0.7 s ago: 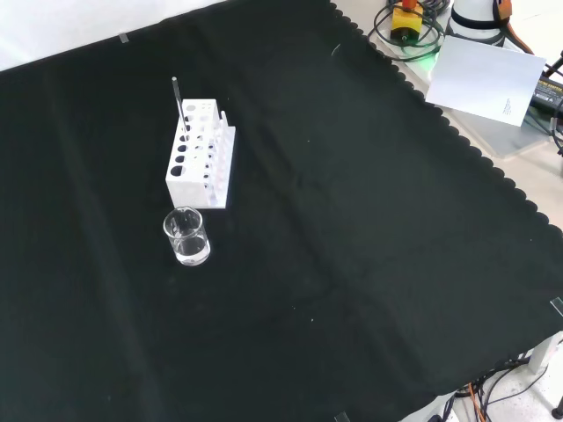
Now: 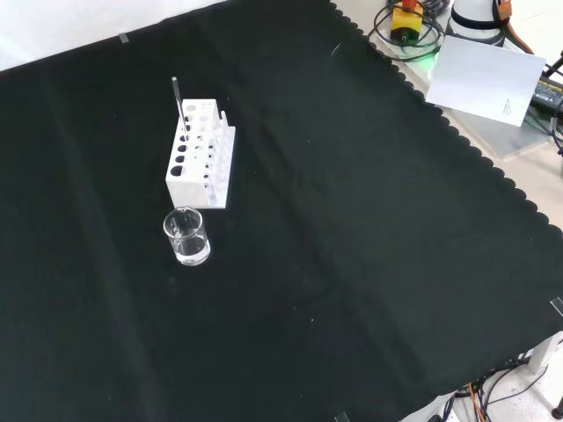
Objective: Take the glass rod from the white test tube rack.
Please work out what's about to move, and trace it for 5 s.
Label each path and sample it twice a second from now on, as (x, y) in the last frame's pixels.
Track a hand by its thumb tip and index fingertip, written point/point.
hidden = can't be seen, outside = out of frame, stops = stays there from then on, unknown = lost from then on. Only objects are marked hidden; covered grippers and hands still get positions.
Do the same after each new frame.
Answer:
white five-fingered robot hand: outside outside outside outside outside (194, 19)/(129, 0) (191, 33)/(129, 17) (187, 51)/(128, 38) (194, 62)/(143, 55) (193, 72)/(148, 65) (193, 74)/(150, 68)

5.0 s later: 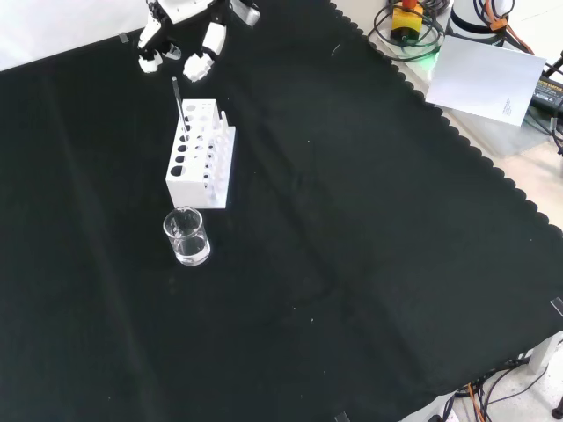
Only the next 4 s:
glass rod: (183, 120) (183, 120) (183, 120) (183, 120) (184, 122) (181, 121) (182, 108) (187, 88) (193, 69)
white five-fingered robot hand: (193, 74)/(150, 68) (193, 80)/(152, 73) (194, 86)/(154, 79) (196, 90)/(162, 85) (191, 97)/(169, 96) (183, 97)/(167, 98) (187, 81)/(171, 80) (199, 59)/(182, 55) (212, 36)/(194, 29)

